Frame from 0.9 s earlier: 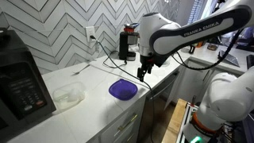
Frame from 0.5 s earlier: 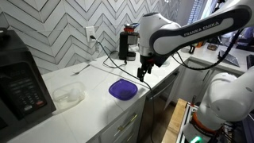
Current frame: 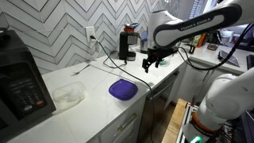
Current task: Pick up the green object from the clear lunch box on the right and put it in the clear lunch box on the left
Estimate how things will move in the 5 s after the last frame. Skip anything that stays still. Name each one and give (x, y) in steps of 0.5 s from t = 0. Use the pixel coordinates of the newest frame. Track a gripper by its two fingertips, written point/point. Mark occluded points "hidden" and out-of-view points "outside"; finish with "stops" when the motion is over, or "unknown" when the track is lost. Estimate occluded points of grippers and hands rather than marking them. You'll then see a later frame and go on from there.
green packet: (161, 63) (161, 63) (161, 63) (161, 63) (161, 63) (161, 63) (161, 63) (161, 62) (155, 57) (149, 51) (145, 47)
gripper: (156, 67)/(147, 72) (168, 62)/(158, 64) (167, 62)/(156, 62) (175, 58)/(164, 56) (170, 58)/(161, 55) (168, 60)/(163, 56) (163, 60)/(162, 59) (163, 60)/(163, 60) (165, 47)/(165, 47) (159, 38)/(159, 38) (146, 40)/(146, 40)

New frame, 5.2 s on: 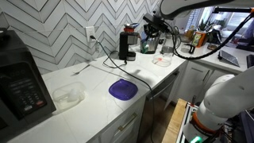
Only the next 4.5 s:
green packet: (146, 48) (131, 49) (101, 52) (88, 65) (75, 78) (69, 85) (68, 85) (67, 87) (66, 90) (66, 94)
gripper: (147, 40)/(146, 40) (133, 41)/(133, 41) (102, 42)/(102, 42) (95, 42)/(95, 42) (75, 60)/(75, 60) (67, 76)/(67, 76) (65, 76)/(65, 75) (64, 77)/(63, 77) (69, 77)/(62, 76) (76, 66)/(60, 60)

